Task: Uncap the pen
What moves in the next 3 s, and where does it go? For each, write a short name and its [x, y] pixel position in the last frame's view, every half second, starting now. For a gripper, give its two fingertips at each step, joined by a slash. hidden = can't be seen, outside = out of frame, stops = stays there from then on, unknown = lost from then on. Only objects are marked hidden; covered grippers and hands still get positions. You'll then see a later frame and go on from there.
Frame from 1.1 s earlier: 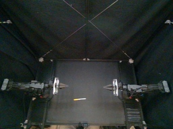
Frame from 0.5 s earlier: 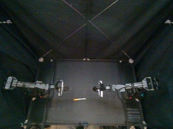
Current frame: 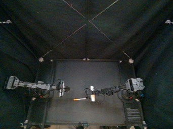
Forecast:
white pen with orange cap: [80, 99] [80, 99] [80, 99] [81, 96] [82, 89] [82, 87] [82, 87]
robot's left gripper: [71, 89]/[71, 91] [71, 88]/[71, 93] [71, 88]/[70, 93] [75, 88]/[74, 94] [78, 85]/[78, 92] [78, 84]/[78, 90] [78, 85]/[78, 88]
robot's right gripper: [87, 100]/[87, 94] [86, 102]/[85, 96] [86, 102]/[86, 99] [88, 99]/[88, 97] [89, 91]/[89, 89] stops

